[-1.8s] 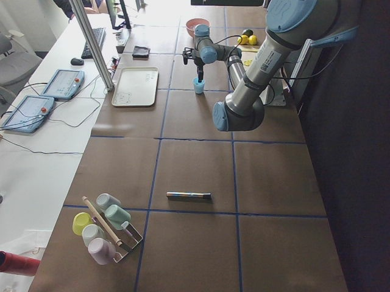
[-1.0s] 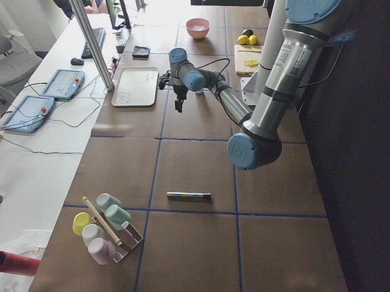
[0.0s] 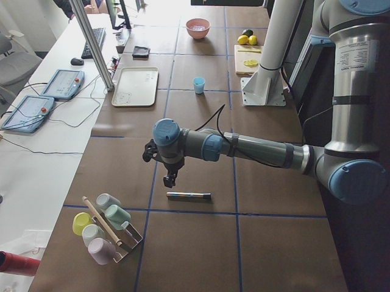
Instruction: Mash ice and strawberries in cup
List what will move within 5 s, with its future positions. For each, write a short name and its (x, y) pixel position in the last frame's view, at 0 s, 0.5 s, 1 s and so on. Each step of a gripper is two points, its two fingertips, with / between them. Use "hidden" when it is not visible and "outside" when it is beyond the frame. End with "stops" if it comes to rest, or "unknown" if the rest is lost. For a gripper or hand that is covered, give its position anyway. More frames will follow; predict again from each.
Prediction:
steel muddler with black tip: (189, 195) (189, 195) (189, 195) (189, 195) (189, 195) (189, 195) (186, 189) (182, 182) (171, 152) (167, 116) (179, 91)
robot's left gripper: (174, 185)/(182, 167) (176, 200)/(182, 180) (175, 204)/(179, 185) (178, 206)/(182, 188) (178, 206)/(181, 189) (177, 205)/(181, 189) (177, 200)/(179, 194) (175, 193)/(176, 188) (160, 155)/(163, 151) (151, 102)/(155, 98) (159, 68)/(163, 65)

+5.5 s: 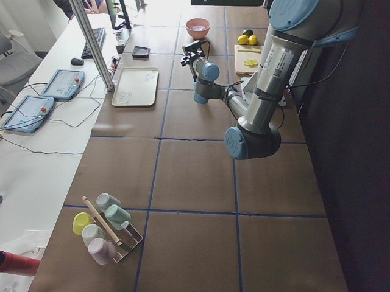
steel muddler with black tip: (191, 65) (194, 58) (195, 58) (195, 62) (197, 64) (196, 60) (195, 56) (193, 54) (188, 70) (182, 86) (177, 103)
robot's left gripper: (183, 55)/(188, 53) (190, 45)/(195, 44) (192, 48)/(197, 47) (191, 53)/(196, 53) (195, 56)/(199, 55) (197, 59)/(202, 59) (197, 55)/(202, 54) (189, 42)/(193, 41) (181, 53)/(185, 52) (172, 74)/(176, 73) (166, 100)/(170, 98)

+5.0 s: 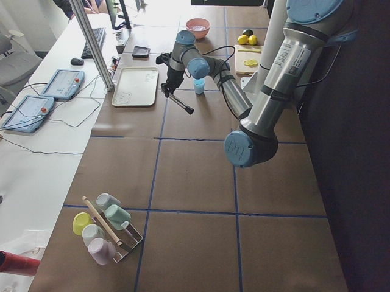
steel muddler with black tip: (177, 101) (179, 129) (181, 158) (182, 177) (182, 188) (183, 195) stops
robot's left gripper: (166, 98)/(170, 96) (164, 133)/(167, 130) (168, 160)/(170, 156) (170, 188)/(171, 183) (170, 199)/(171, 193) (172, 197)/(173, 192) (171, 198)/(174, 181) (169, 198)/(174, 181) (161, 214)/(169, 194) (167, 220)/(172, 196) (175, 219)/(178, 195)

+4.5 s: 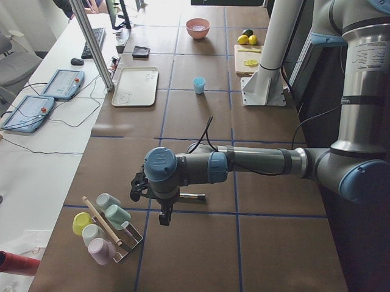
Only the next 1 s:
robot's left gripper: (168, 220)/(173, 196) (175, 220)/(179, 196) (176, 222)/(179, 197)

